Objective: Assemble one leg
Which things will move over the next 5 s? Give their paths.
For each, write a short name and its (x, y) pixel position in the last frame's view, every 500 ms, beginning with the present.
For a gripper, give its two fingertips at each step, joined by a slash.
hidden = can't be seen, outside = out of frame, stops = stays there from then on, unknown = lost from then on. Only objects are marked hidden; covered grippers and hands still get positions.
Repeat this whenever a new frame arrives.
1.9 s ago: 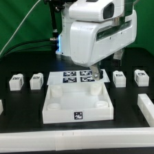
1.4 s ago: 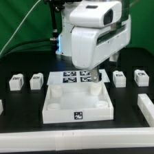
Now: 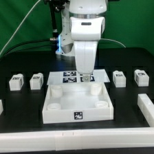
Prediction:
white square tabletop: (77, 102) (77, 102) (77, 102) (77, 102) (77, 101) (79, 102) (91, 107) (104, 111) (107, 112) (111, 114) (111, 114)
gripper: (87, 80)/(87, 69) (85, 82)/(84, 71) (85, 92)/(83, 79) (84, 91)/(83, 82) (83, 87)/(83, 86) (83, 88)/(83, 86) (97, 92)/(96, 91) (109, 95)/(109, 94) (114, 97)/(114, 95) (115, 101)/(113, 92) (116, 104)/(112, 90)

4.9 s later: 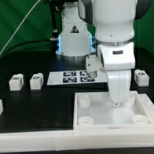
gripper: (116, 103)/(113, 90) (115, 95)/(112, 83) (112, 80)/(112, 69) (104, 81)/(115, 71) (111, 77)/(133, 72) (128, 74)/(150, 71) (135, 74)/outside (134, 74)/outside (134, 77)/outside (133, 81)/(153, 79) (133, 82)/(153, 79)

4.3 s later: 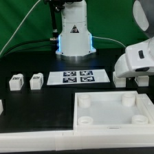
white table leg with tags: (141, 78) (141, 78) (140, 78) (140, 77) (138, 71) (135, 62) (139, 69) (132, 67) (129, 59) (132, 65) (134, 72)
gripper: (134, 79)/outside (133, 82)/(153, 79) (138, 81)/(148, 80) (139, 80)/(148, 79) (136, 71)/(146, 71) (133, 64)/(143, 63) (136, 67)/(146, 66) (130, 62)/(141, 60) (125, 52)/(138, 50) (125, 54)/(137, 52) (129, 61)/(142, 58)

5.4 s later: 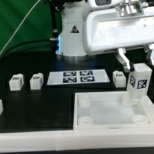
white table leg with tags: (139, 83) (139, 83) (142, 90) (142, 95) (143, 101) (143, 103) (142, 102) stops
gripper: (133, 70)/(146, 68) (133, 70)/(146, 68) (135, 77)/(149, 74) (135, 85)/(148, 82) (136, 90)/(149, 87) (138, 91)/(151, 88) (129, 88)/(148, 85) (120, 88)/(149, 83) (121, 74)/(151, 70) (126, 75)/outside (121, 74)/(150, 66)

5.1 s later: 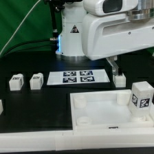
white square tabletop: (108, 113) (108, 113) (108, 113) (108, 113) (109, 113) (111, 112) stops
gripper: (121, 74)/(150, 67) (127, 90)/outside (127, 96)/outside (136, 94)/(149, 90) (136, 93)/(150, 90) (133, 92)/(149, 93) (133, 90)/(144, 96) (129, 89)/(149, 98) (123, 93)/outside (123, 96)/outside (126, 97)/(152, 91)

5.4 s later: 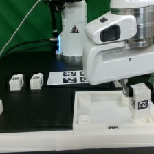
white table leg with tags: (140, 102) (139, 102) (139, 102) (139, 103) (140, 104) stops
gripper: (132, 95)/(146, 92) (132, 94)/(148, 94) (132, 92)/(145, 96) (133, 92)/(144, 98) (123, 92)/(152, 100) (119, 96)/(153, 96) (121, 100)/(151, 92) (124, 101)/(153, 91) (128, 102)/(150, 95) (132, 101)/(146, 96) (132, 98)/(148, 98)

